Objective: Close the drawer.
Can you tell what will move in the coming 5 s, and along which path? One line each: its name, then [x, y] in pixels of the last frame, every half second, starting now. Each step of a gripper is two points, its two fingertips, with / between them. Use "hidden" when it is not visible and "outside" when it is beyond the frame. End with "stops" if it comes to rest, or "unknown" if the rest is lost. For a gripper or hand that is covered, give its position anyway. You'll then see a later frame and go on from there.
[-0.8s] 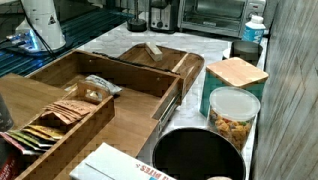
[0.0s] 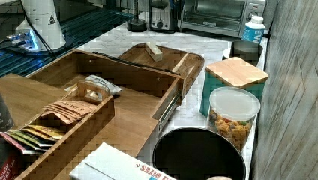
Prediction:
wooden drawer with black handle: [106, 87] [106, 87] [106, 87] [106, 87] [106, 87] [87, 106] [68, 125] [59, 134] [56, 136] stops
black robot gripper: [173, 8]/[171, 8] [170, 35]/[166, 34] [165, 53]/[161, 52] [158, 61]/[154, 60] [152, 69]/[148, 68] [134, 83]/[130, 81] [116, 96]/[111, 95] [108, 102]/[103, 100] stops

